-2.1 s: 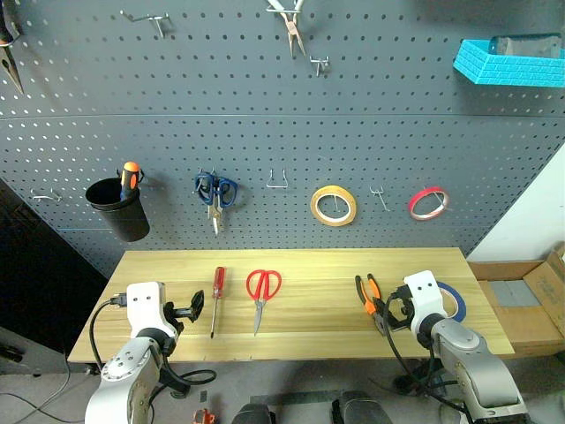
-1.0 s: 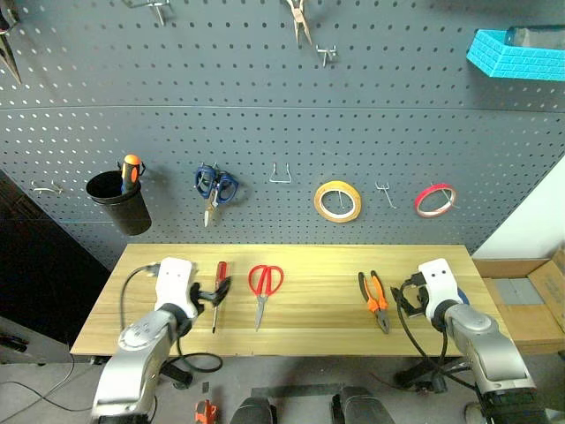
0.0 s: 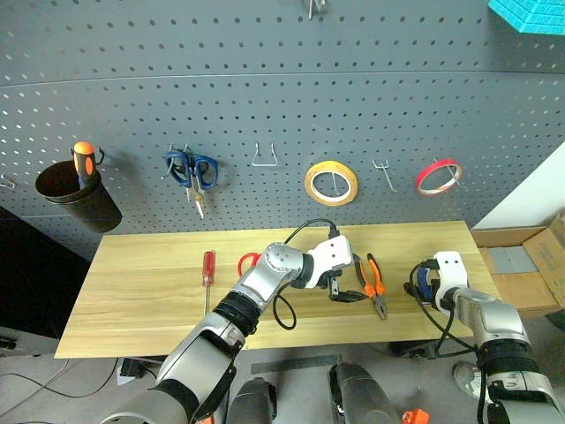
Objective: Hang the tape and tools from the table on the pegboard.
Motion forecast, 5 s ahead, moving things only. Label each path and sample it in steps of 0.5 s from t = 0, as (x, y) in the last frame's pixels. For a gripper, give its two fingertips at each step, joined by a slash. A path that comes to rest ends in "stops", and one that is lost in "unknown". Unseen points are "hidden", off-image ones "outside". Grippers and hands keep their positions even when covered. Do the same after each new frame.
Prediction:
blue tape roll: (440, 277) (435, 272) (422, 256) (388, 211) (384, 200) (378, 198) (378, 193) (383, 189) (387, 188) (389, 189) (396, 197)
orange and black pliers: (372, 284) (371, 282) (371, 283) (370, 287) (372, 290) (371, 293) (371, 291) (369, 285) (354, 265) (328, 237) (279, 154)
red scissors: (253, 279) (252, 279) (254, 279) (259, 283) (260, 286) (261, 289) (261, 285) (261, 281) (260, 278) (260, 277) (267, 282)
red-handled screwdriver: (207, 282) (206, 282) (207, 283) (212, 285) (213, 289) (213, 291) (214, 287) (213, 282) (213, 279) (213, 278) (221, 281)
left gripper: (368, 296)/(356, 257) (364, 291)/(352, 254) (342, 277)/(324, 245) (308, 257)/(282, 231) (315, 253)/(289, 226) (309, 279)/(285, 251) (300, 313)/(279, 281) (302, 312)/(279, 281) (298, 307)/(273, 279) (291, 299)/(262, 275) (269, 239)/(232, 231)
right gripper: (405, 285)/(441, 279) (418, 284)/(431, 281) (403, 272)/(411, 269) (367, 233)/(375, 226) (360, 221)/(376, 208) (352, 264)/(383, 245) (356, 276)/(387, 266) (352, 273)/(381, 264) (339, 254)/(361, 246) (310, 228)/(335, 216) (258, 136)/(293, 120)

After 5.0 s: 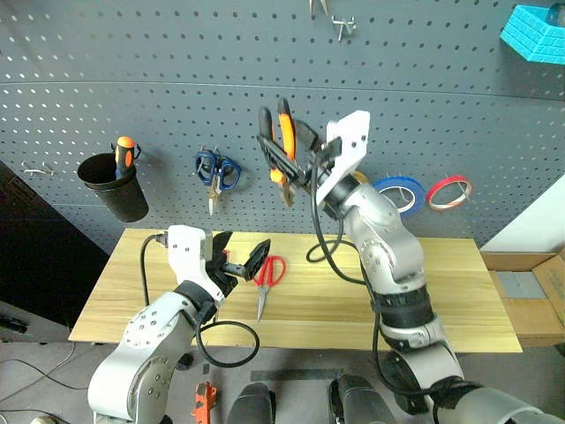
orange and black pliers: (279, 154) (291, 106) (290, 134) (288, 149) (287, 151) (284, 151) (283, 152) (283, 151) (284, 152) (286, 154) (285, 158)
red scissors: (267, 282) (266, 282) (267, 281) (267, 282) (266, 282) (265, 282) (265, 282) (263, 279) (247, 255) (225, 217) (210, 189)
left gripper: (269, 239)/(232, 231) (266, 207)/(229, 201) (272, 205)/(236, 198) (269, 214)/(234, 206) (271, 247)/(236, 241) (278, 285)/(242, 283) (275, 294)/(253, 293) (262, 295)/(252, 294) (239, 273)/(232, 271) (209, 236)/(204, 234) (198, 213)/(192, 211)
right gripper: (258, 136)/(293, 120) (272, 85)/(311, 76) (271, 119)/(306, 109) (271, 149)/(306, 134) (279, 209)/(307, 178) (292, 293)/(301, 249) (299, 319)/(299, 276) (299, 314)/(300, 271) (295, 283)/(304, 243) (287, 241)/(308, 202) (279, 223)/(303, 187)

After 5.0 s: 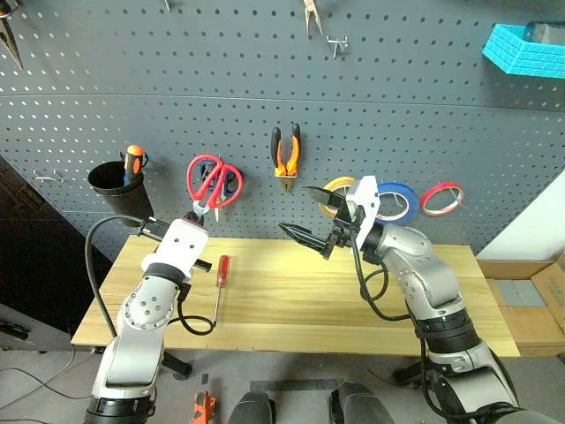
red scissors: (210, 189) (214, 201) (218, 187) (212, 183) (210, 182) (212, 181) (221, 179) (219, 180) (219, 180) (222, 180) (217, 180)
red-handled screwdriver: (221, 286) (222, 286) (221, 286) (218, 283) (214, 282) (196, 275) (149, 225) (84, 124) (78, 107) (85, 113) (92, 119)
left gripper: (198, 213)/(192, 211) (212, 247)/(195, 246) (225, 278)/(189, 276) (230, 262)/(204, 261) (221, 266)/(213, 264) (206, 257)/(197, 255) (163, 205)/(150, 202) (95, 98)/(77, 97) (88, 84)/(71, 84) (93, 90)/(76, 91) (99, 96)/(83, 97)
right gripper: (279, 223)/(303, 187) (276, 231)/(299, 194) (265, 251)/(286, 211) (246, 256)/(267, 215) (248, 256)/(269, 216) (248, 254)/(269, 213) (239, 248)/(259, 204) (204, 226)/(226, 178) (186, 201)/(211, 154) (187, 202)/(213, 155) (190, 203)/(216, 157)

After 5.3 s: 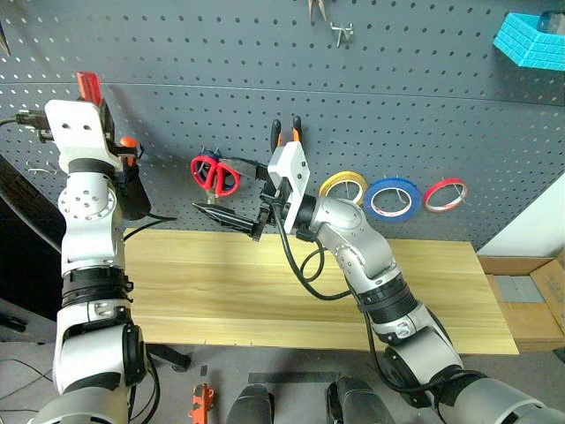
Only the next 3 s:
red-handled screwdriver: (96, 122) (91, 135) (93, 154) (104, 161) (112, 165) (118, 165) (126, 165)
left gripper: (102, 100)/(87, 102) (95, 115)/(80, 117) (95, 135)/(81, 137) (108, 142)/(74, 144) (121, 134)/(65, 140) (184, 197)/(123, 197) (224, 253)/(183, 252)
right gripper: (192, 204)/(218, 158) (194, 209)/(219, 164) (197, 214)/(221, 170) (198, 216)/(222, 172) (212, 222)/(235, 176) (284, 246)/(309, 210) (329, 264)/(360, 245)

